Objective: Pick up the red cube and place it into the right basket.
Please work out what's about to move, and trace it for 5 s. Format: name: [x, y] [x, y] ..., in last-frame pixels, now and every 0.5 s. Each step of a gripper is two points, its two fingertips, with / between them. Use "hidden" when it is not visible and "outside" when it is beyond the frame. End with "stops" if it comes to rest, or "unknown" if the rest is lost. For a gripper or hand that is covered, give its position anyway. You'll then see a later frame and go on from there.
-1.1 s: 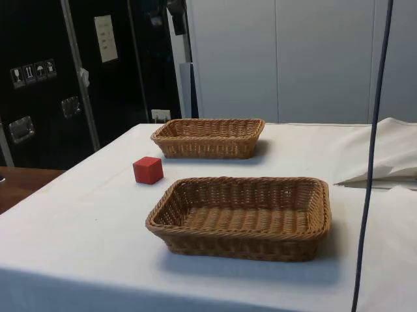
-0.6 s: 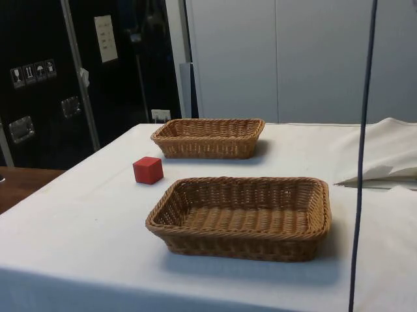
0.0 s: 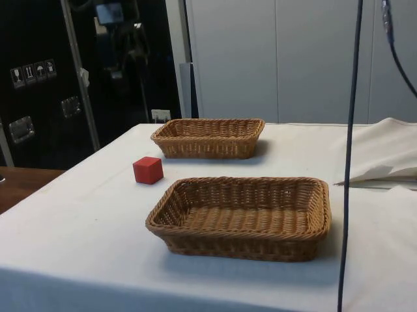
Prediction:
red cube: [148, 170] [148, 170] [148, 170] [148, 170] [148, 170] [148, 170] [148, 170] [148, 170] [148, 170] [148, 170] [152, 156]
black robot gripper: [122, 93]/[144, 79] [105, 122]/[130, 105] [100, 138]/[124, 120] [94, 157]/[119, 138] [107, 164]/[128, 146] [120, 168]/[139, 151] [132, 168]/[150, 152] [135, 171]/[151, 155] [138, 173]/[151, 159] [141, 175]/[152, 162] [145, 161]/[155, 148]

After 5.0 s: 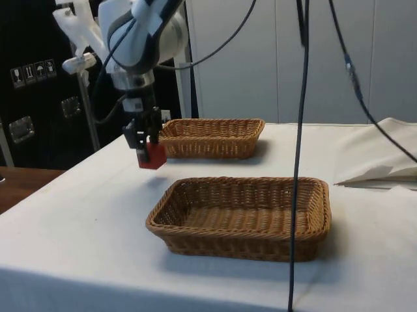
red cube: [152, 156] [155, 136] [160, 123] [170, 122] [179, 120] [189, 119] [195, 121] [197, 131] stops
black robot gripper: [145, 161]/[155, 148] [150, 140]/[159, 129] [155, 128]/[164, 117] [166, 126]/[173, 116] [176, 125]/[182, 115] [186, 123]/[192, 114] [193, 126]/[197, 117] [195, 135]/[199, 125] [192, 133]/[200, 120] [188, 117]/[195, 106] [180, 102]/[189, 92]

